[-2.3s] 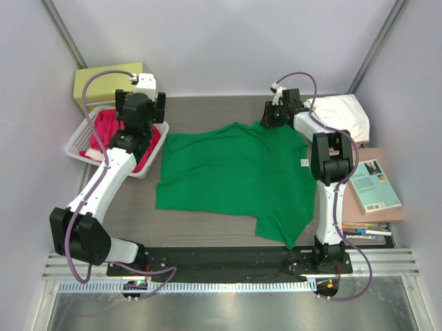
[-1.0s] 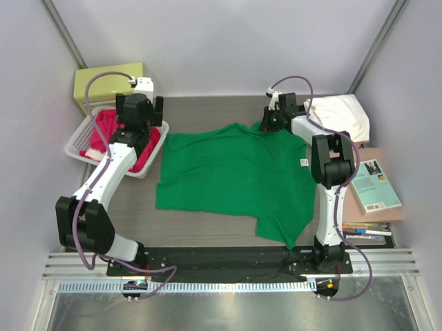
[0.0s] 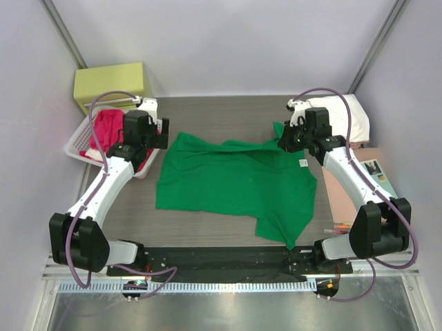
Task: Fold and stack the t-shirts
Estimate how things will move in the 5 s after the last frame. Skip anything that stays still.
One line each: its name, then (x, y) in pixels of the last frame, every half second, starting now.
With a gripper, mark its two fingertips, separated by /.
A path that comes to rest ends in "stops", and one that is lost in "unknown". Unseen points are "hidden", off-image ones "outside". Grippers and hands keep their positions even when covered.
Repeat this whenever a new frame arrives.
robot's left gripper: (137, 134)/(162, 137) (163, 147)/(185, 150) (178, 144)/(197, 145) (176, 143)/(197, 144) (178, 143)/(194, 144) (186, 144)/(186, 144) (182, 142)/(182, 142) (170, 139)/(188, 142) (175, 145)/(193, 148) (176, 145)/(193, 148) (178, 148)/(195, 151)
robot's right gripper: (280, 144)/(280, 144) (281, 154)/(281, 154) (281, 156)/(281, 156) (280, 158)/(281, 158) (281, 159)/(281, 159) (281, 159)/(281, 159) (282, 158)/(282, 158) (278, 160)/(287, 157) (275, 162)/(284, 160) (270, 168)/(276, 167) (270, 161)/(279, 159)

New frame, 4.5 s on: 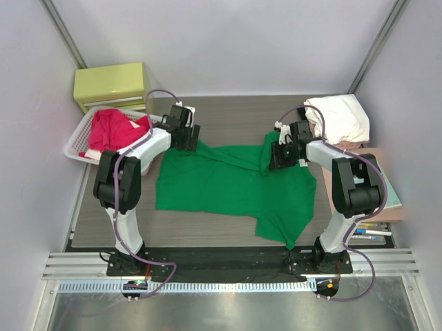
robot's left gripper: (176, 145)/(193, 148) (178, 148)/(195, 151) (178, 151)/(195, 154) stops
robot's right gripper: (270, 168)/(276, 167) (270, 160)/(279, 158) (271, 156)/(281, 154) (277, 158)/(287, 155) (276, 155)/(285, 153) (278, 152)/(287, 150) (276, 153)/(284, 151) (279, 153)/(279, 153) (287, 138)/(287, 138) (307, 147)/(307, 147) (317, 152)/(317, 152)

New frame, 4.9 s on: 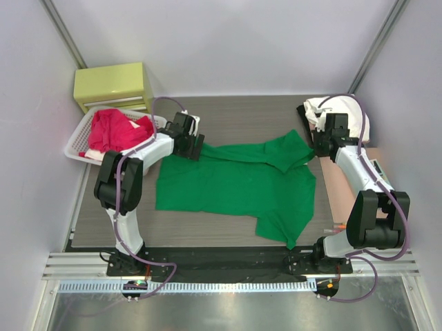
robot's left gripper: (179, 153)/(196, 158) (172, 138)/(190, 143) (178, 145)/(195, 149) (187, 149)/(187, 149) (183, 149)/(183, 149) (180, 143)/(181, 143) (178, 147)/(178, 147) (180, 155)/(180, 155) (178, 156)/(178, 156) (169, 158)/(169, 158) (168, 160)/(168, 160)
robot's right gripper: (318, 151)/(318, 151) (315, 153)/(315, 153) (314, 156)/(314, 156) (312, 158)/(312, 158) (312, 158)/(312, 158) (314, 157)/(314, 157) (314, 161)/(314, 161) (311, 167)/(311, 167) (309, 172)/(309, 172) (310, 173)/(310, 173) (312, 175)/(315, 174)

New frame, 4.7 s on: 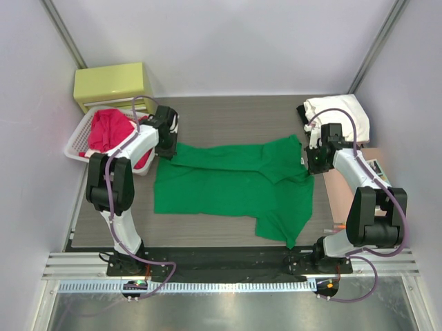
green t-shirt: (242, 185) (242, 185) (241, 185) (241, 185) (241, 185) (241, 185) (241, 185) (241, 185) (248, 184) (258, 184) (264, 185)
white plastic laundry basket: (115, 140) (114, 140) (113, 139) (114, 139) (115, 139) (115, 139) (115, 139) (117, 142) (138, 140) (167, 137) (190, 136)
crumpled red and white clothes: (119, 137) (118, 137) (117, 137) (118, 137) (119, 137) (119, 137) (119, 137) (121, 140) (142, 139) (170, 135) (193, 134)
robot's left gripper: (170, 158)/(170, 158) (167, 161)/(167, 161) (161, 160)/(182, 160) (158, 159)/(179, 159) (160, 149)/(182, 154) (121, 132)/(145, 130) (131, 140)/(152, 136) (134, 142)/(154, 139) (173, 142)/(193, 146) (182, 134)/(201, 139) (210, 136)/(227, 148)
robot's right gripper: (310, 173)/(310, 173) (309, 176)/(322, 174) (310, 176)/(326, 174) (309, 160)/(328, 157) (300, 171)/(317, 167) (304, 170)/(321, 165) (306, 170)/(323, 166) (306, 170)/(323, 166) (305, 171)/(323, 167) (303, 173)/(320, 168) (303, 173)/(320, 169)

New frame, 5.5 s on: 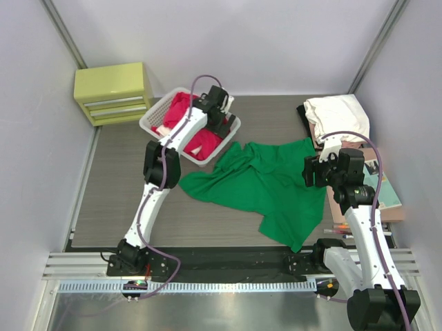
white plastic laundry basket: (190, 127) (186, 126) (183, 125) (180, 125) (181, 125) (182, 125) (199, 118) (213, 113) (218, 113) stops
crumpled red and white clothes: (193, 126) (189, 124) (184, 123) (181, 123) (182, 123) (182, 123) (199, 115) (212, 110) (216, 111) stops
robot's left gripper: (204, 128)/(222, 137) (191, 123)/(209, 131) (186, 94)/(208, 103) (97, 120)/(127, 116) (88, 146)/(118, 141) (92, 151)/(121, 148) (96, 155)/(124, 152) (101, 156)/(128, 153) (106, 160)/(133, 159) stops
robot's right gripper: (303, 173)/(320, 169) (303, 173)/(319, 169) (302, 174)/(318, 169) (287, 146)/(302, 141) (210, 126)/(220, 117) (204, 142)/(213, 133) (218, 131)/(227, 123) (233, 127)/(250, 116) (217, 133)/(232, 116) (233, 157)/(233, 157) (209, 162)/(209, 162)

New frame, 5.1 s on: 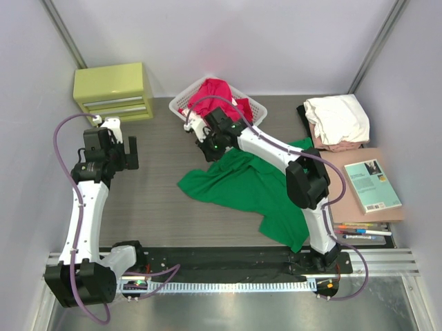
green t-shirt: (266, 186) (266, 186) (266, 186) (266, 186) (266, 186) (266, 186) (266, 186) (266, 186) (265, 187) (260, 186) (254, 187)
white plastic laundry basket: (218, 113) (227, 109) (244, 102) (244, 102) (244, 102) (246, 102) (251, 102) stops
crumpled red and white clothes: (216, 111) (225, 106) (241, 99) (241, 99) (241, 99) (242, 99) (246, 99) stops
robot's left gripper: (107, 161)/(134, 159) (106, 161)/(134, 160) (109, 163)/(136, 162) (153, 163)/(175, 172) (184, 150)/(203, 157) (203, 144)/(220, 147) (219, 143)/(233, 143) (221, 150)/(233, 149) (226, 152)/(226, 152) (201, 149)/(202, 149) (185, 152)/(185, 152)
robot's right gripper: (208, 160)/(208, 160) (233, 140)/(233, 140) (246, 138)/(246, 138) (285, 165)/(285, 165) (300, 171)/(300, 171) (301, 179)/(301, 179) stops

